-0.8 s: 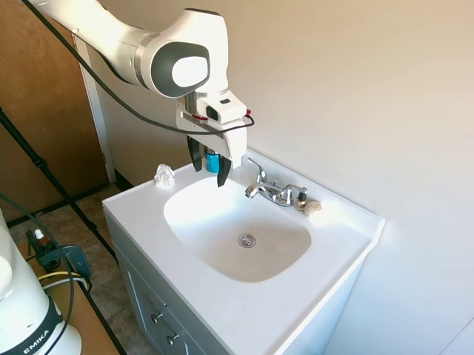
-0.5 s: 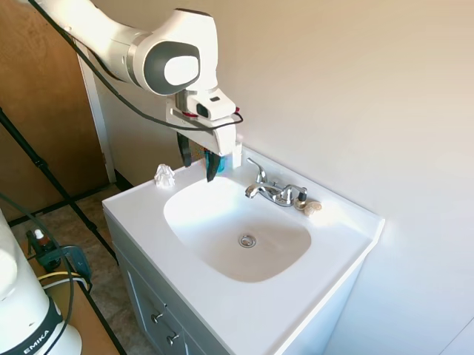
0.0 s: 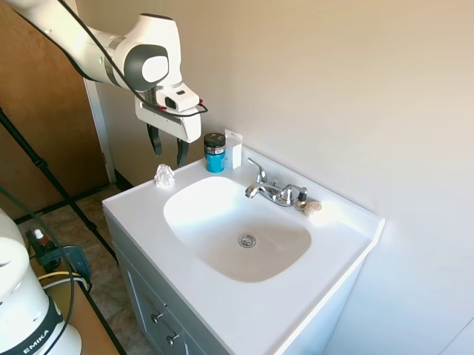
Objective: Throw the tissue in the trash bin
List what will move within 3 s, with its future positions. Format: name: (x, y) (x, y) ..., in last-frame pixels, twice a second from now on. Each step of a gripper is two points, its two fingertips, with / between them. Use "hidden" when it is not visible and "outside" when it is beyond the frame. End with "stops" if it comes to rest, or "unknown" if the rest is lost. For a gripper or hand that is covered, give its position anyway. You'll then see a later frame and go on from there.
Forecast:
crumpled white tissue: (164, 176) (164, 176) (166, 176) (168, 176) (166, 167) (161, 160) (158, 169)
gripper: (181, 164)/(161, 154) (177, 177)/(159, 169) (176, 184)/(158, 175) (174, 181)/(163, 176) (172, 173)/(169, 172) (156, 153)/(156, 153) (158, 167)/(158, 167)

